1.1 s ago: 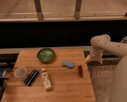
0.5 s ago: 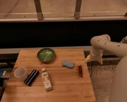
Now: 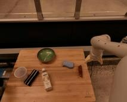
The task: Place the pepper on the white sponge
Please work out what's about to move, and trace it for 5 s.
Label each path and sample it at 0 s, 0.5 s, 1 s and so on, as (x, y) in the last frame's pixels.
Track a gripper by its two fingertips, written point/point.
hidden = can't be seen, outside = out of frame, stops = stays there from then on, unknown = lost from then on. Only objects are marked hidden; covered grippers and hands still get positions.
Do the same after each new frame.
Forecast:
robot's right gripper: (85, 64)/(99, 64) (85, 64)/(99, 64) (85, 64)/(99, 64) (82, 63)/(96, 62) (80, 64)/(93, 63) (75, 66)/(87, 64) (74, 66)/(86, 64) (74, 69)/(86, 67) (74, 70)/(86, 69) (76, 71)/(83, 71) (79, 71)/(80, 71)

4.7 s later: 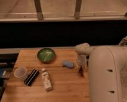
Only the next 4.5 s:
dark red pepper: (81, 72) (82, 70) (82, 69) (81, 67) (78, 65) (75, 64) (73, 64) (71, 64) (70, 65) (70, 65)
robot's right gripper: (78, 71)/(81, 71) (80, 70)/(80, 70) (81, 68)/(81, 68) (80, 66)/(81, 66) (76, 64)/(77, 64) (73, 63)/(74, 63) (71, 63)/(71, 63) (68, 63)/(69, 63) (64, 64)/(72, 63) (63, 64)/(73, 62)

